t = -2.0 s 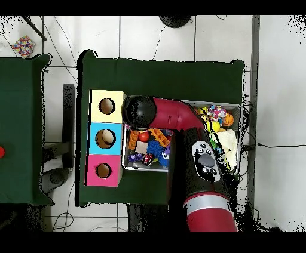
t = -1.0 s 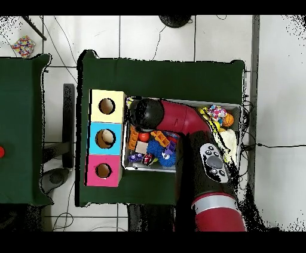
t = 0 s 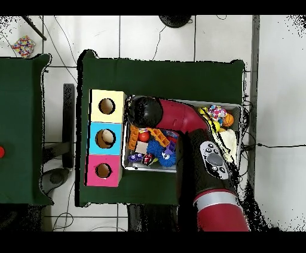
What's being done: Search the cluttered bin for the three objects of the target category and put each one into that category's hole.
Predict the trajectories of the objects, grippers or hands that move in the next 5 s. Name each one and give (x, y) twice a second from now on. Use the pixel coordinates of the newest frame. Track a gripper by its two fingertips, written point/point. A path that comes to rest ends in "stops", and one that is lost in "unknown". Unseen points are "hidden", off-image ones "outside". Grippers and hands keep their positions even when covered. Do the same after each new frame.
polka-dot cloth pouch: (140, 104) (140, 104) (140, 104) (140, 104) (139, 104) (137, 104) (135, 103) (134, 103) stops
gripper: (136, 104)/(145, 102) (135, 105)/(145, 103) (141, 112)/(150, 109) (146, 114)/(154, 111) (149, 108)/(157, 105) (143, 106)/(152, 104) (136, 106)/(145, 104) (138, 104)/(138, 104) (138, 104)/(138, 104) (138, 106)/(138, 106) (140, 108)/(140, 108)

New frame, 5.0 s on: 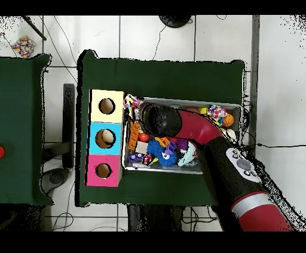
polka-dot cloth pouch: (132, 103) (125, 98) (110, 98) (99, 101) (97, 102) (97, 101) (101, 101) (102, 101) stops
gripper: (140, 108)/(140, 108) (133, 104)/(133, 104) (120, 104)/(120, 104) (108, 105)/(108, 105) (105, 107)/(105, 107) (106, 108)/(106, 108) (112, 107)/(112, 107) (114, 107)/(114, 107) (114, 105)/(114, 105) stops

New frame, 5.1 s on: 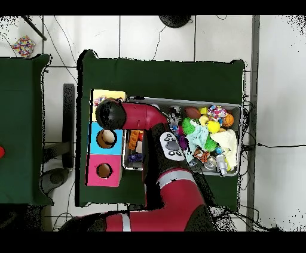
gripper: (112, 104)/(113, 103) (112, 104)/(113, 103) (112, 104)/(113, 103) (112, 106)/(114, 106) (112, 107)/(114, 106) (113, 107)/(115, 106) (118, 108)/(128, 106) (123, 109)/(133, 106) (136, 113)/(145, 110) (155, 110)/(164, 107) (184, 106)/(194, 104)

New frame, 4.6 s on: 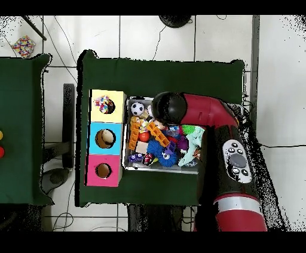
gripper: (166, 107)/(176, 104) (192, 106)/(202, 104) (209, 104)/(219, 102) (208, 102)/(218, 100) (203, 104)/(212, 102) (204, 106)/(213, 103) (204, 104)/(214, 101) (205, 100)/(214, 98) (201, 99)/(210, 96) (202, 104)/(211, 100) (210, 102)/(219, 99)

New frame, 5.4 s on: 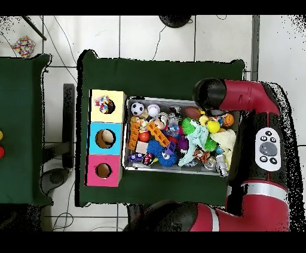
gripper: (213, 105)/(222, 102) (212, 111)/(221, 108) (214, 116)/(223, 113) (215, 119)/(224, 116) (216, 118)/(225, 115) (216, 117)/(225, 114) (219, 114)/(228, 111) (219, 114)/(228, 111) (222, 112)/(222, 112) (222, 112)/(222, 112) (217, 114)/(217, 114)

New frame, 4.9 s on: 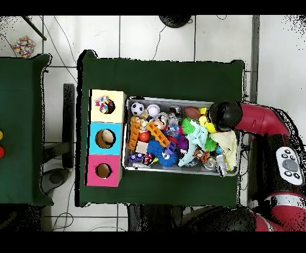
polka-dot cloth pouch: hidden (209, 112) (196, 111) (180, 112) (162, 114) (146, 111) (132, 106) (121, 106) (120, 105) (121, 105) hidden
gripper: (219, 114)/(219, 114) (213, 113)/(213, 113) (202, 111)/(202, 111) (185, 113)/(185, 113) (167, 117)/(167, 117) (151, 113)/(151, 113) (137, 108)/(137, 108) (122, 109)/(122, 109) (121, 107)/(121, 107) (122, 107)/(122, 107) (126, 110)/(126, 110)

